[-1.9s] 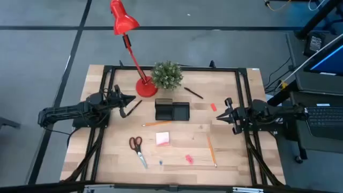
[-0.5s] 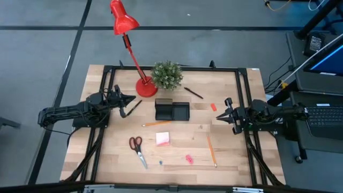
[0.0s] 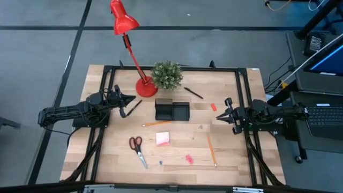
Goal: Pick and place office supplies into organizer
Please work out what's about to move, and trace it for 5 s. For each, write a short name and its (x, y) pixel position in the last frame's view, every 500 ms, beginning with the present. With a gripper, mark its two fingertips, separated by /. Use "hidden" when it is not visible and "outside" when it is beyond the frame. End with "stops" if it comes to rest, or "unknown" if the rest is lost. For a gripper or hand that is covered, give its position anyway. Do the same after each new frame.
robot's right gripper: (217, 119)/(217, 118) (217, 119)/(217, 118) (217, 119)/(217, 118) (217, 119)/(217, 118) (217, 119)/(217, 118) (217, 119)/(217, 118) (217, 119)/(217, 118) (217, 119)/(217, 118) (217, 119)/(216, 118) (217, 113)/(217, 112) (216, 108)/(216, 108)

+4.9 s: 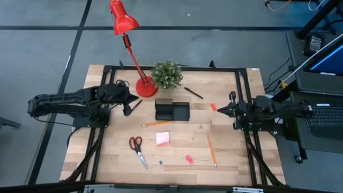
robot's left gripper: (138, 98)/(138, 98) (140, 100)/(140, 100) (141, 102)/(141, 102) (137, 101)/(138, 103) (135, 101)/(137, 104) (134, 102)/(137, 104) (134, 104)/(137, 106) (136, 104)/(138, 106) (136, 105)/(137, 106) (135, 105)/(136, 105) (137, 100)/(137, 100)
robot's right gripper: (217, 110)/(217, 110) (212, 106)/(212, 106) stops

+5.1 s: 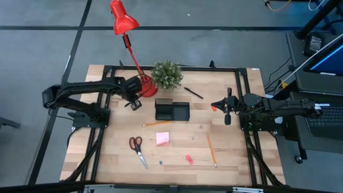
black pen: (133, 101) (140, 95) (147, 94) (153, 95) (158, 97) (164, 99) (165, 100) (165, 101) (165, 102) stops
robot's left gripper: (137, 98)/(137, 99) (143, 88)/(143, 89) (149, 91)/(149, 91) (151, 91)/(151, 92) (161, 94)/(161, 95) (166, 97)/(166, 98) (167, 100)/(167, 101) (166, 101)/(166, 101) (166, 101)/(166, 102) (166, 101)/(166, 103) (165, 95)/(166, 98)

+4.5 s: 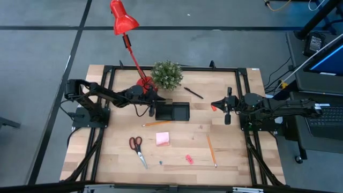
robot's left gripper: (166, 101)/(166, 103) (165, 95)/(166, 98) (157, 99)/(157, 100) (153, 99)/(153, 99) stops

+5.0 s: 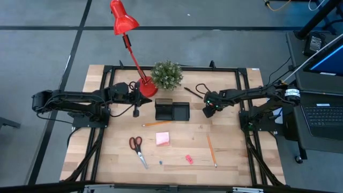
red eraser: hidden hidden hidden hidden hidden hidden hidden hidden (181, 112) (174, 115) (166, 115)
robot's right gripper: (210, 110)/(216, 107) (210, 108)/(216, 105) (212, 108)/(216, 106) (212, 108)/(215, 106) (212, 108)/(214, 106) (208, 105)/(210, 103) (196, 103)/(198, 100) (186, 106)/(187, 103) (180, 117)/(180, 114) (172, 119)/(172, 115) (165, 117)/(165, 113)

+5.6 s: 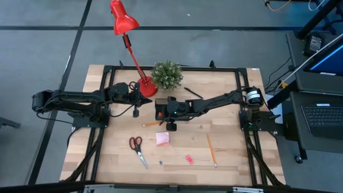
robot's right gripper: (161, 116)/(161, 113) (163, 116)/(163, 113) (163, 115)/(163, 112) (163, 115)/(164, 112) (163, 116)/(163, 111) (163, 114)/(163, 110) (165, 116)/(165, 115) (176, 111)/(176, 111) (187, 108)/(187, 108) (192, 98)/(192, 98) (194, 93)/(194, 93)

